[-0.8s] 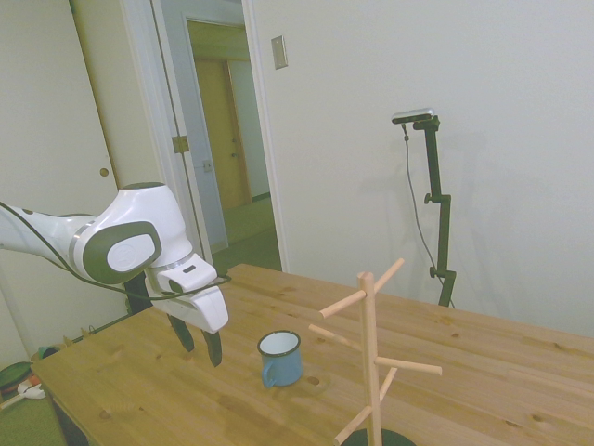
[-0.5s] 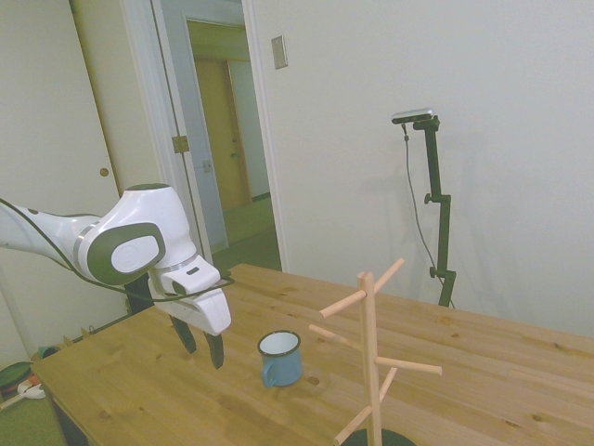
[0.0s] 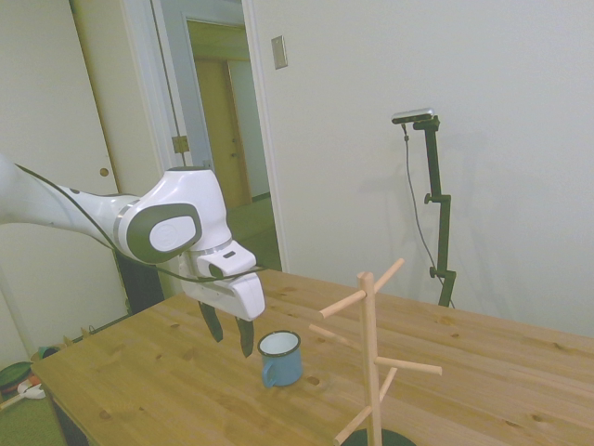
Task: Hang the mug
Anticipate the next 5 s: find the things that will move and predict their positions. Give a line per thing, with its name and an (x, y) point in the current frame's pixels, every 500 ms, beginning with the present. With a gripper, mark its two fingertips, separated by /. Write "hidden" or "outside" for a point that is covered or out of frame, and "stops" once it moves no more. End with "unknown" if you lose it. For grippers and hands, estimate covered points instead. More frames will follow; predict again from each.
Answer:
gripper: (247, 350)/(221, 337) (265, 340)/(238, 328) (275, 334)/(248, 324) (276, 342)/(249, 331) (275, 342)/(249, 332) (272, 345)/(250, 337) (264, 345)/(255, 342) (261, 346)/(261, 345) (263, 346)/(263, 345) (262, 343)/(262, 343) (267, 337)/(267, 337)

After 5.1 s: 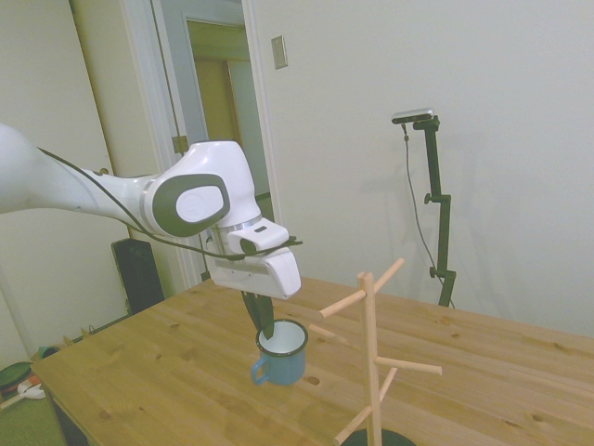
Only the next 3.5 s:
blue enamel mug: (281, 352) (288, 324) (301, 309) (318, 303) (336, 306) (348, 309) (323, 355) (308, 383)
gripper: (267, 332)/(267, 332) (273, 303)/(273, 303) (282, 283)/(282, 283) (301, 280)/(301, 280) (321, 282)/(320, 282) (331, 284)/(331, 284) (331, 288)/(330, 288) (338, 280)/(328, 278)

